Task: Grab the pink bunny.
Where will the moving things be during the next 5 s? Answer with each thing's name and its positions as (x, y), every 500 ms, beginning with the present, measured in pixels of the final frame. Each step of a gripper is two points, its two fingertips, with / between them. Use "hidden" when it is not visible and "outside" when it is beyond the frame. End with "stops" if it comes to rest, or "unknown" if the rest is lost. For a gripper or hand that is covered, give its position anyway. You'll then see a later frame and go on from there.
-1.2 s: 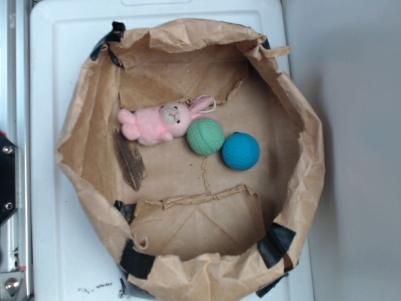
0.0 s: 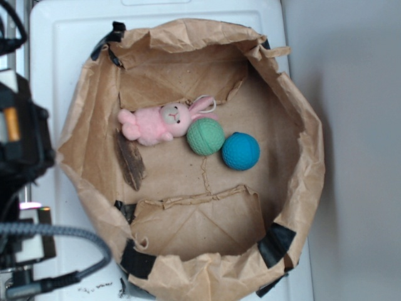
green ball: (206, 137) (206, 137) (206, 137) (206, 137) (206, 137) (206, 137) (198, 145) (192, 151) (196, 145) stops
blue ball: (241, 151) (241, 151) (241, 151) (241, 151) (241, 151) (241, 151) (239, 145) (238, 137) (239, 135) (234, 138) (236, 137)
black robot gripper: (34, 116)/(34, 157) (81, 107)/(84, 148) (128, 98)/(134, 138) (161, 103)/(165, 142) (183, 105)/(184, 142) (186, 99)/(186, 136) (163, 100)/(162, 138) (133, 111)/(133, 148) (114, 118)/(114, 156) (110, 116)/(110, 154) (144, 109)/(141, 146)

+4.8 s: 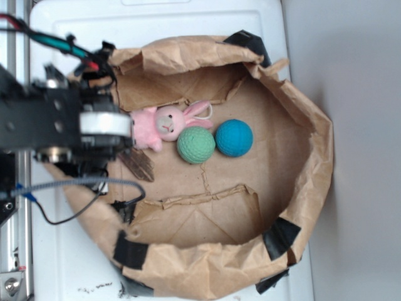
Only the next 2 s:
black robot gripper: (110, 114)/(110, 152) (180, 104)/(174, 142) (188, 108)/(180, 144) (184, 105)/(179, 142) (174, 108)/(172, 139)

